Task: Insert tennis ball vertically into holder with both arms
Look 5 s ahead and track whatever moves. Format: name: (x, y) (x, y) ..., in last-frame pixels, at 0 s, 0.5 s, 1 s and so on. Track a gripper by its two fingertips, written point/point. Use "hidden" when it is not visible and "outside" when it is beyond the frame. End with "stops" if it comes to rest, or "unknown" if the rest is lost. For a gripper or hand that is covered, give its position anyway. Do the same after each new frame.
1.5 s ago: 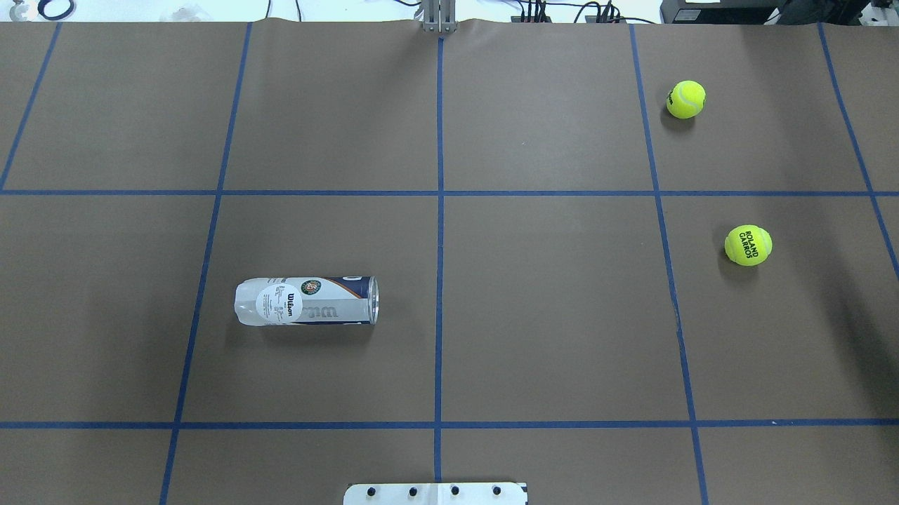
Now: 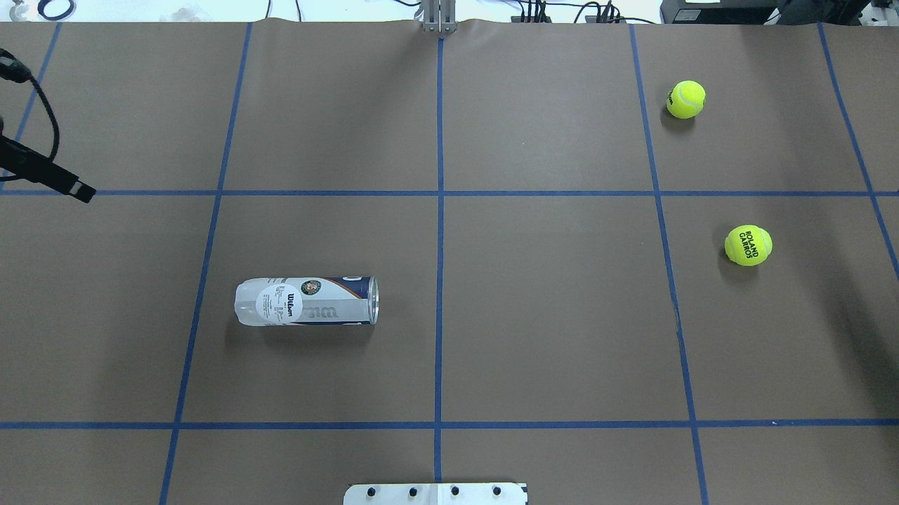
robot's left gripper: (50, 177)/(88, 197) (199, 167)/(230, 200) (296, 188)/(322, 230) (333, 224)/(342, 275) (359, 251)/(363, 301) (367, 257)/(369, 308) (366, 270)/(368, 321) (368, 275)/(369, 326) (368, 274)/(370, 325) (364, 265)/(368, 316) (360, 260)/(365, 311)

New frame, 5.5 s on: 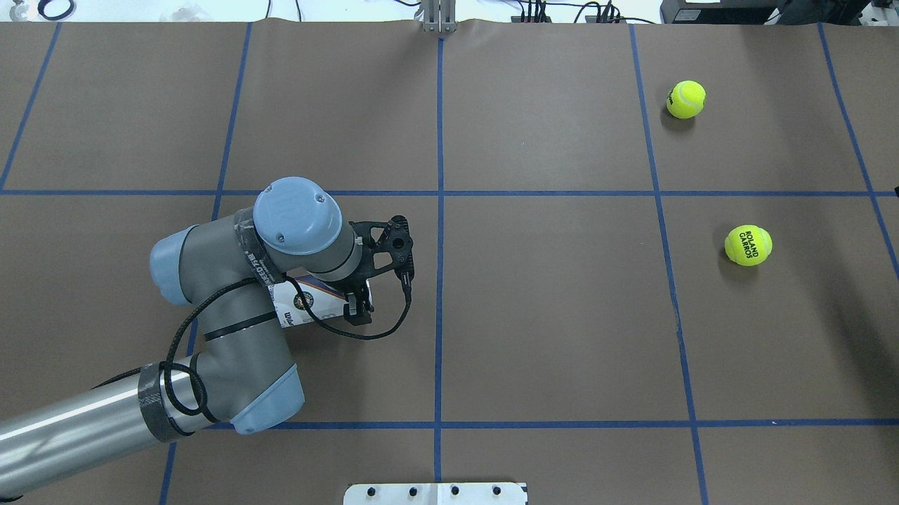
clear tennis ball can: (305, 302) (306, 299) (315, 290) (347, 252) (414, 205) (434, 188) (436, 208) (438, 222) (434, 228) (432, 235) (435, 248)
robot's left gripper: (361, 261)/(366, 311) (362, 264)/(366, 306) (374, 250)/(378, 294) (395, 197)/(408, 246) (426, 133)/(456, 175) (420, 125)/(452, 160) (419, 149)/(450, 182) (421, 166)/(452, 200) (414, 173)/(443, 208) (413, 188)/(442, 228) (419, 206)/(446, 248)
robot's right gripper: outside outside outside outside (890, 194)/outside (828, 186)/(875, 188) (766, 204)/(814, 209) (740, 225)/(790, 228) (739, 226)/(788, 229) (735, 227)/(784, 230) (729, 234)/(778, 235)

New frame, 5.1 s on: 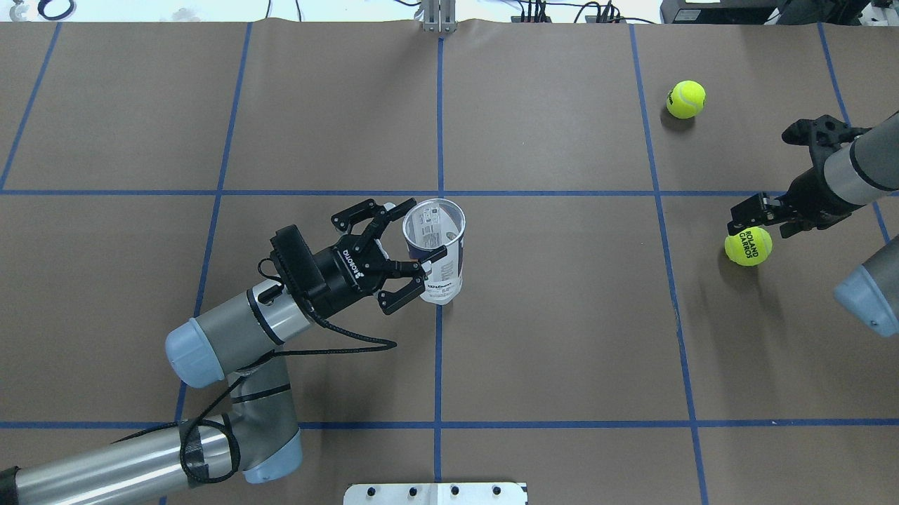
clear tennis ball can: (435, 251) (437, 255) (436, 259) (437, 263) (438, 268) (439, 272) (440, 275) stops
Roland Garros tennis ball: (747, 245) (747, 245) (748, 245) (726, 238) (697, 229) (669, 220) (617, 222) (558, 228) (499, 234) (468, 243) (449, 254)
robot's left gripper: (419, 207)/(447, 249) (420, 209)/(446, 251) (417, 212)/(443, 254) (418, 218)/(444, 260) (421, 225)/(447, 267) (422, 229)/(447, 271) (423, 231)/(448, 272) (424, 236)/(451, 280) stops
robot's right gripper: (726, 238)/(775, 238) (723, 250)/(771, 248) (728, 251)/(764, 250) (723, 250)/(759, 249) (699, 241)/(736, 241) (656, 226)/(694, 233) (574, 213)/(614, 230) (507, 210)/(549, 233) (462, 222)/(505, 245) (436, 243)/(480, 264) (418, 245)/(464, 267)

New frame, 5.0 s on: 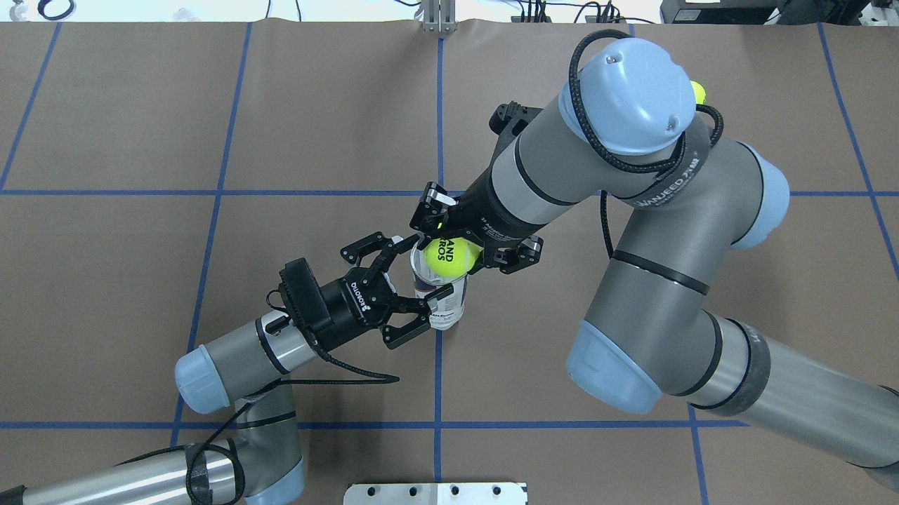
Roland Garros tennis ball: (449, 254) (442, 260) (443, 263) (441, 266) stops
robot's right gripper: (419, 245)/(465, 267) (411, 239)/(473, 269) (416, 236)/(478, 266) (456, 206)/(516, 239) (566, 162)/(623, 188) (662, 120)/(716, 134) (688, 96)/(737, 105) (677, 82)/(724, 89) (666, 96)/(712, 101) (667, 103)/(701, 107) (662, 98)/(695, 103)

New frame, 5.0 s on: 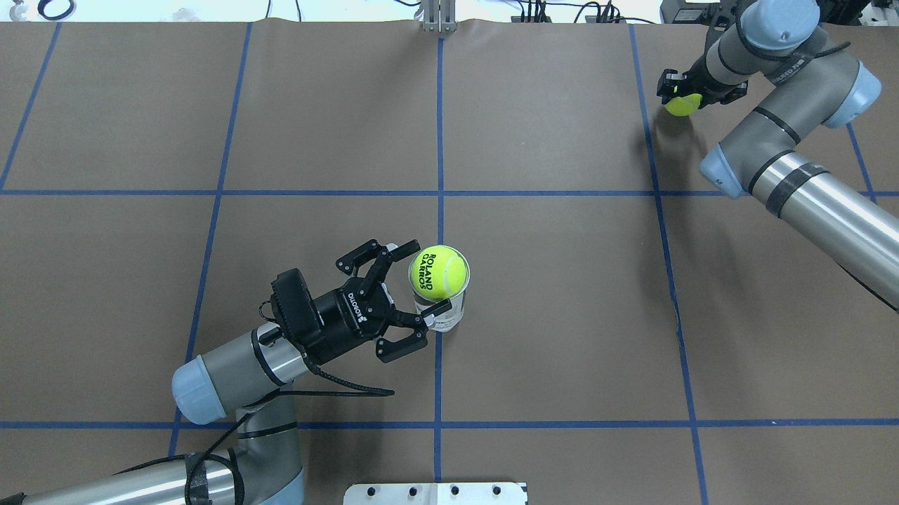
yellow tennis ball: (683, 97) (654, 109) (575, 180) (491, 239) (457, 261) (450, 272) (445, 278) (444, 275) (442, 270) stops
robot's right gripper: (663, 98)/(695, 103) (631, 106)/(669, 119) (541, 184)/(582, 207) (463, 232)/(509, 259) (430, 253)/(477, 278) (425, 265)/(470, 288) (421, 272)/(466, 293) (421, 269)/(466, 290) (419, 263)/(464, 284) (423, 255)/(467, 275) (419, 250)/(474, 274)

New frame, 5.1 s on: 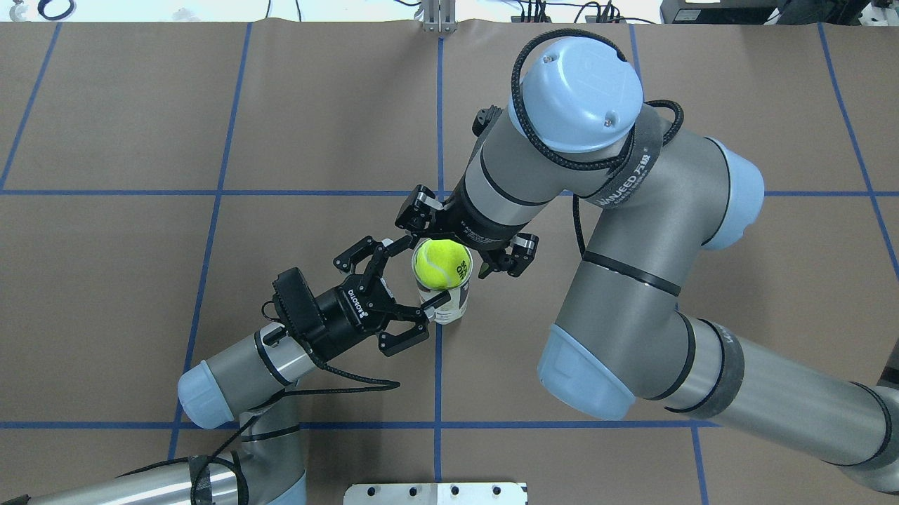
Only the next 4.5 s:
yellow tennis ball: (442, 262) (444, 261) (444, 261) (444, 261) (453, 267) (446, 278) stops
robot's left gripper: (416, 240)/(449, 291) (416, 240)/(450, 292) (417, 240)/(451, 291) (388, 239)/(419, 289) (362, 232)/(391, 280) (361, 227)/(391, 275) (341, 197)/(373, 242) (261, 114)/(300, 144) (172, 45)/(214, 60) (58, 49)/(107, 51)
robot's right gripper: (416, 246)/(479, 272) (424, 227)/(487, 255) (423, 220)/(487, 249) (409, 212)/(473, 243) (382, 218)/(443, 249) (397, 184)/(458, 221) (448, 152)/(506, 192) (568, 116)/(623, 145) (663, 98)/(717, 113) (734, 109)/(788, 115)

